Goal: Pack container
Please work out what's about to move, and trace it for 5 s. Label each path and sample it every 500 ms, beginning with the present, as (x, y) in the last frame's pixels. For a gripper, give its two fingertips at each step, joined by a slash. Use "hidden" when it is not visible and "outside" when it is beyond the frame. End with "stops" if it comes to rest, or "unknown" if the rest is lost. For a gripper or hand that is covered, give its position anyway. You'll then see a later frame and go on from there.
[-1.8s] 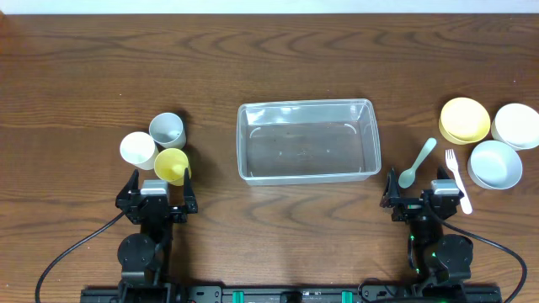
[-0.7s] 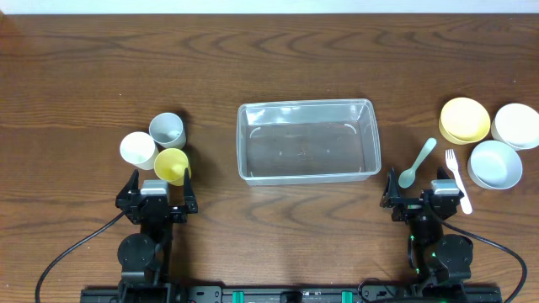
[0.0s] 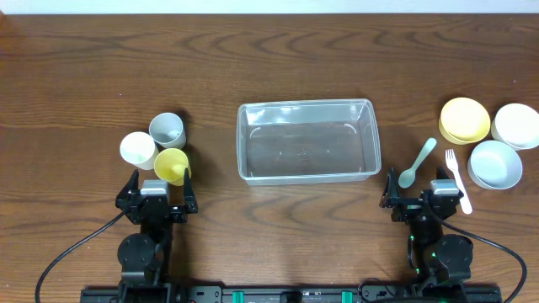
yellow cup: (173, 167) (173, 167) (173, 167) (173, 167) (173, 167) (171, 170) (198, 168) (229, 148) (254, 132) stops
robot's left gripper: (138, 172)/(184, 171) (144, 182)/(187, 178) (130, 172)/(179, 163) (148, 164)/(192, 156) (165, 170)/(203, 163) (186, 171)/(187, 171) (214, 169)/(215, 169) (265, 131)/(266, 131) (265, 138)/(269, 139) (249, 109)/(279, 119) (171, 98)/(207, 98)
robot's right gripper: (391, 168)/(437, 168) (384, 173)/(427, 172) (394, 158)/(441, 163) (386, 143)/(431, 150) (381, 147)/(424, 154) (381, 147)/(424, 153) (383, 147)/(427, 153) stops

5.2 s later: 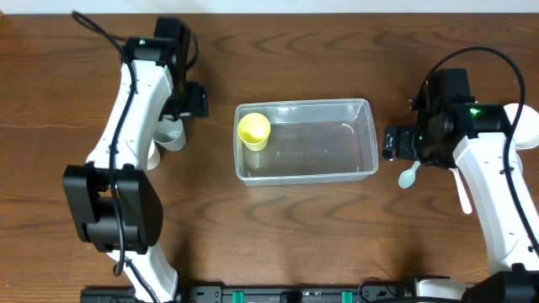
grey cup: (168, 130) (168, 133) (171, 134) (185, 117) hidden (255, 158) stops
robot's left gripper: (162, 120)/(197, 117) (178, 133)/(186, 132) (184, 133)/(185, 133) (219, 124)/(220, 124) (267, 159)/(268, 160) (263, 167)/(273, 172) (233, 125)/(259, 134) (139, 107)/(173, 105) (139, 148)/(166, 142) (154, 155)/(157, 155) (160, 156)/(161, 156)

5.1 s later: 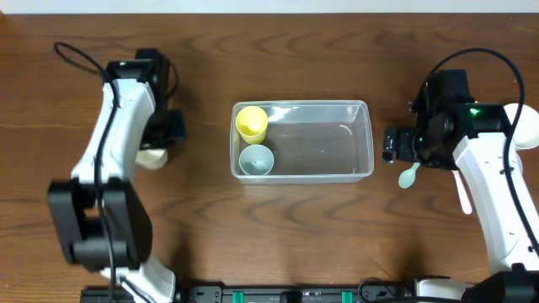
white cup: (149, 151) hidden hidden (285, 130) stops
yellow bowl: hidden hidden hidden hidden hidden hidden hidden (464, 120) (462, 121) (458, 121) (419, 79)
robot's left gripper: (167, 145)/(168, 145) (261, 108)/(262, 108) (299, 130)/(300, 131) (295, 140)/(296, 140) (285, 129)/(300, 141) (240, 90)/(271, 104) (142, 99)/(181, 94) (160, 131)/(194, 125) stops
robot's right gripper: (384, 152)/(429, 158) (384, 150)/(429, 156) (384, 151)/(429, 157) (384, 151)/(429, 157) (384, 151)/(429, 157) (389, 149)/(434, 156) (444, 101)/(493, 113) (418, 118)/(453, 125) (427, 123)/(438, 124) (434, 118)/(434, 118) (384, 76)/(384, 76)

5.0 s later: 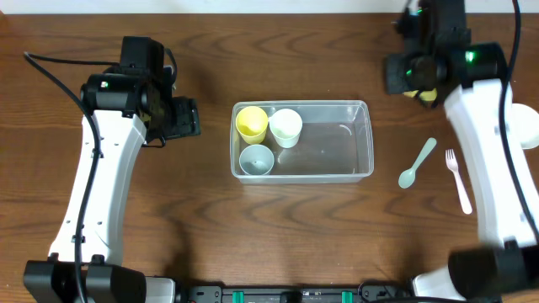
yellow bowl: (425, 77) (382, 98) (359, 116) (336, 134) (330, 139) stops
grey-blue bowl: hidden (494, 165) (494, 165) (494, 165) (494, 167) (494, 169) (469, 152) (435, 128) (397, 110) (341, 124) (332, 136)
robot's right gripper: (390, 74)/(390, 74) (322, 127)/(322, 127) (314, 131)/(331, 123) (397, 90)/(426, 94) (473, 142)/(497, 160) (462, 164)/(481, 178) (470, 171)/(471, 171) (478, 139)/(478, 139) (357, 111)/(357, 111) (315, 134)/(325, 129) (348, 115)/(379, 109)

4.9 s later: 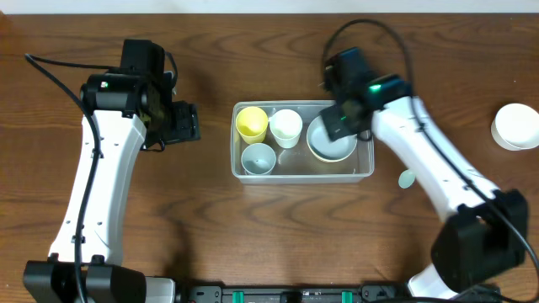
white bowl: (516, 126) (516, 126) (515, 128) (512, 132) (496, 112) (417, 98) (347, 119) (332, 135) stops
robot's right gripper: (334, 125)/(361, 117) (491, 81)/(527, 96) (481, 118)/(509, 134) (487, 127)/(494, 131) (487, 119)/(487, 119) (385, 80)/(385, 80) (324, 128)/(324, 128) (333, 124)/(348, 120) (446, 136)/(471, 150) (414, 163)/(436, 182) (411, 163)/(431, 180)

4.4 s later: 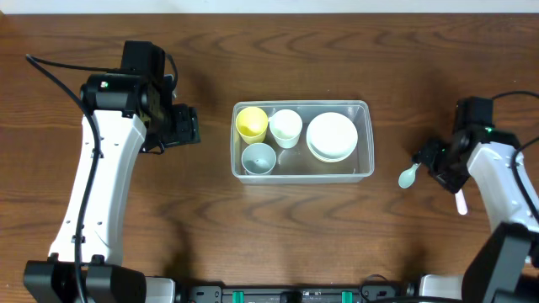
mint green spoon: (417, 164) (419, 165) (422, 167) (423, 162) (423, 137) hidden hidden (317, 166) stops
robot's right gripper: (417, 162)/(440, 181) (410, 164)/(431, 181) (417, 167)/(426, 175) (419, 169)/(425, 174) (420, 160)/(423, 161) (351, 114)/(354, 112) (324, 155)/(325, 153) (328, 149)/(337, 134) (450, 117)/(493, 129) (454, 156)/(495, 165) (440, 180)/(475, 186)

